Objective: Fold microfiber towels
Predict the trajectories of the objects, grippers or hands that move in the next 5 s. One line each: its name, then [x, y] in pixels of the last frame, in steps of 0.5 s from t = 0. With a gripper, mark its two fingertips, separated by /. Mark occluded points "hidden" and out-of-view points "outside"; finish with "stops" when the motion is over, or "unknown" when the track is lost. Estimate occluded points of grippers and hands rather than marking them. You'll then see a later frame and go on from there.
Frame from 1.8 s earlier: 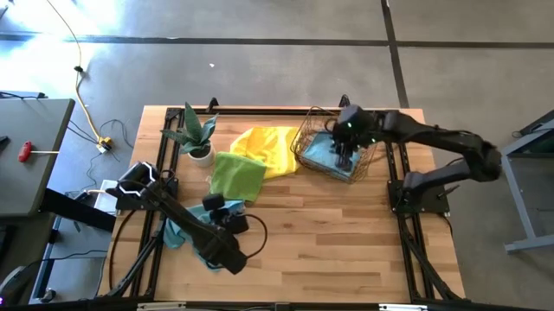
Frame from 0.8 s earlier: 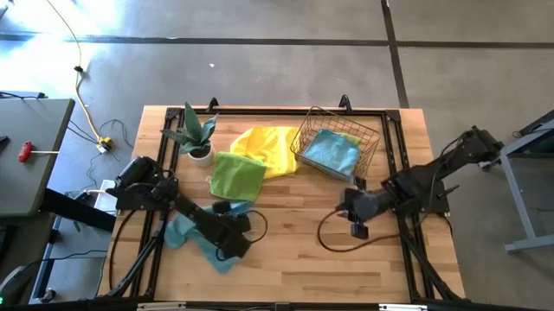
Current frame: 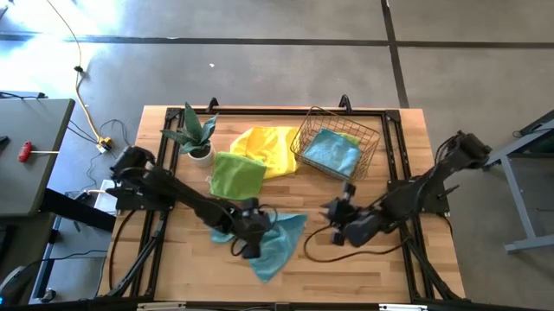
robot's left gripper: [267, 231]/[267, 231] [248, 238]/[248, 241] [248, 235]/[249, 243] [245, 241]/[246, 248] [245, 240]/[245, 247] [262, 219]/[263, 226] [285, 217]/[286, 224] [284, 212]/[285, 219] [262, 212]/[264, 219] [240, 222]/[241, 228] [233, 236]/[233, 242]
robot's right gripper: [319, 211]/[321, 206] [302, 214]/[303, 208] [300, 221]/[298, 213] [309, 227]/[306, 219] [306, 218]/[306, 217] [307, 214]/[307, 214] [302, 217]/[302, 217] [302, 218]/[302, 218] stops

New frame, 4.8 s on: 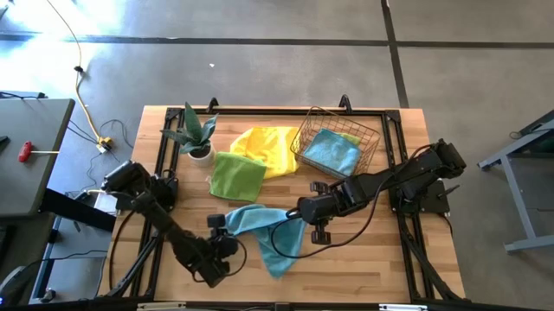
light blue microfiber towel: [272, 234] [272, 234] [272, 234] [272, 233] [271, 233] [281, 228] [284, 208] [285, 207] [286, 202] [286, 183] [286, 192]
robot's left gripper: [233, 235]/[234, 240] [233, 235]/[233, 243] [235, 228]/[235, 236] [228, 220]/[229, 226] [225, 221]/[225, 221] [230, 222]/[230, 222] [242, 203]/[242, 203] [242, 196]/[242, 196] [241, 193]/[241, 193] [238, 160]/[238, 160] [240, 206]/[240, 206]
robot's right gripper: [307, 219]/[307, 219] [307, 219]/[307, 219] [306, 219]/[306, 219] [306, 219]/[306, 219] [306, 218]/[306, 218] [313, 211]/[313, 211] [322, 179]/[322, 179] [322, 186]/[322, 186] [332, 177]/[332, 177] [335, 158]/[335, 158] [336, 193]/[336, 193]

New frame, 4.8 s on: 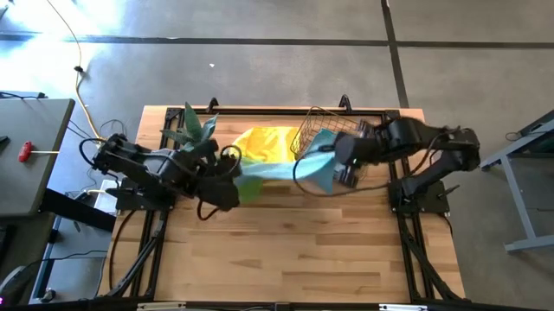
light blue microfiber towel: [286, 174] [287, 215] [291, 233] [289, 235] [291, 228] [291, 222] stops
robot's left gripper: [234, 168]/[234, 168] [250, 245]/[250, 245] [248, 276]/[248, 276] [247, 272]/[247, 272] [242, 239]/[242, 239] [245, 223]/[245, 223] [245, 214]/[245, 214] [237, 211]/[237, 211] [235, 204]/[236, 208] [232, 201]/[233, 206] [244, 226]/[244, 231]
robot's right gripper: [339, 155]/[339, 155] [344, 228]/[344, 228] [347, 255]/[347, 255] [340, 245]/[340, 245] [332, 217]/[332, 217] [332, 199]/[332, 199] [328, 190]/[328, 190] [330, 193]/[330, 193] [337, 197]/[338, 190] [345, 210]/[347, 202] [356, 216]/[358, 207]

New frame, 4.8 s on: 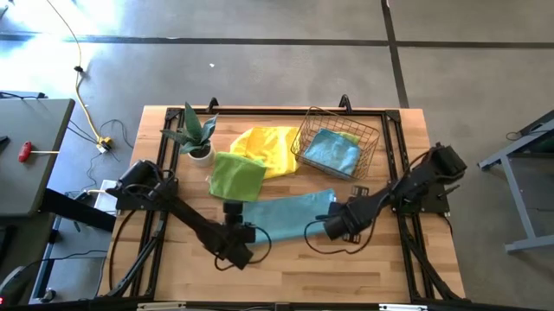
light blue microfiber towel: [289, 219] [289, 220] [290, 222] [290, 223] [290, 223] [295, 223] [300, 223] [298, 225] [288, 228] [276, 231] [271, 232]
robot's left gripper: [242, 220]/[242, 225] [242, 230]/[242, 234] [248, 246]/[248, 249] [249, 244]/[249, 247] [250, 244]/[250, 247] [250, 243]/[250, 245] [259, 249]/[259, 251] [257, 255]/[256, 257] [249, 265]/[249, 268] [242, 274]/[242, 277] [238, 276]/[238, 279]
robot's right gripper: [353, 217]/[354, 208] [358, 216]/[362, 208] [345, 219]/[350, 215] [342, 222]/[347, 217] [342, 221]/[345, 218] [346, 222]/[346, 222] [359, 217]/[359, 217] [333, 220]/[333, 220] [291, 227]/[291, 227] [272, 232]/[272, 232] [257, 233]/[257, 233]

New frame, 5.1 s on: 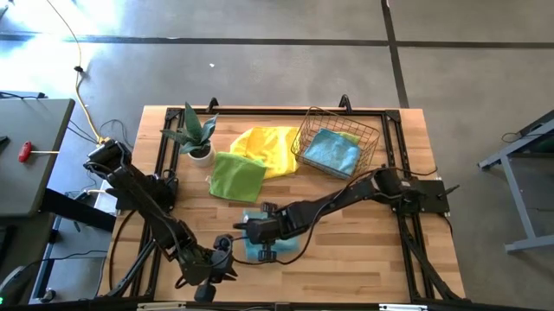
light blue microfiber towel: [270, 232] [270, 232] [269, 232] [269, 232] [269, 232] [269, 232] [269, 232] [269, 232] [276, 232] [283, 232] [286, 232]
robot's left gripper: [237, 277]/[237, 280] [238, 273]/[238, 276] [234, 238]/[234, 240] [242, 241]/[244, 244] [245, 235]/[249, 239] [240, 243]/[245, 247] [233, 242]/[238, 245] [232, 238]/[240, 240] [248, 233]/[257, 236] [259, 229]/[267, 232] [264, 225]/[266, 226]
robot's right gripper: [257, 236]/[257, 236] [270, 250]/[269, 240] [297, 237]/[295, 227] [311, 224]/[311, 214] [305, 221]/[306, 212] stops

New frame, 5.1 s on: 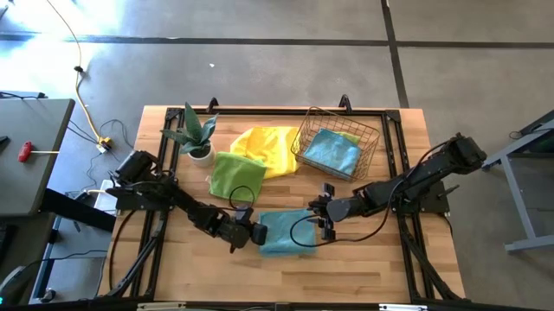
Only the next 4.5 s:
light blue microfiber towel: [287, 232] [293, 231] [297, 232] [298, 232] [298, 232] [297, 233] [297, 234] stops
robot's left gripper: [265, 225]/[266, 225] [273, 228]/[273, 228] [280, 231]/[280, 231] [281, 233]/[281, 233] [284, 232]/[284, 232] [287, 235]/[287, 235] [276, 233]/[276, 234] [278, 224]/[278, 224] [280, 220]/[280, 220] [276, 231]/[276, 231]
robot's right gripper: [307, 220]/[307, 211] [307, 220]/[307, 211] [307, 220]/[307, 211] [305, 212]/[306, 203] [299, 207]/[297, 193] [297, 216]/[293, 203] [294, 221]/[290, 209] [295, 234]/[291, 224] [294, 233]/[292, 227] [295, 230]/[295, 230]

